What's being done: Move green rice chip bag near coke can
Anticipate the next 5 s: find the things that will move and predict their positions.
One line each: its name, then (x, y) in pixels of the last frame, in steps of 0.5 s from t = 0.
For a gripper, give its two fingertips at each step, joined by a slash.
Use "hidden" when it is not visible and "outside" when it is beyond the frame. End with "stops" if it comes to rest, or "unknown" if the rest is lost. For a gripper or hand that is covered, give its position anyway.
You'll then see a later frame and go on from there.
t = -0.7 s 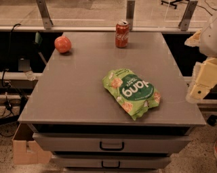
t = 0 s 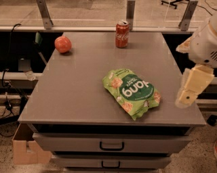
green rice chip bag: (132, 93) (132, 93) (132, 93) (131, 94) (139, 87) (150, 76) (161, 64) (162, 58) (161, 59) (157, 52) (152, 45)
robot gripper with yellow fingers: (180, 105)/(177, 50) (154, 110)/(156, 61) (133, 110)/(137, 74) (130, 106)/(133, 79) (137, 94)/(140, 74) (148, 77)/(152, 63) (160, 60)/(164, 52) (160, 54)/(164, 46) (159, 54)/(163, 46) (156, 48)/(160, 41) (151, 41)/(155, 35)

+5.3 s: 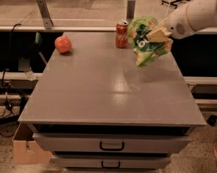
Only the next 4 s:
green rice chip bag: (149, 40) (153, 35) (152, 36) (148, 39) (145, 42) (143, 47) stops
robot gripper with yellow fingers: (147, 37)/(152, 31) (150, 32)/(155, 27) (149, 31)/(154, 27) (146, 33)/(150, 28) (142, 34)/(146, 30) (133, 41)/(144, 31) (138, 40)/(154, 26) (151, 40)/(170, 21) (171, 48)/(196, 14)

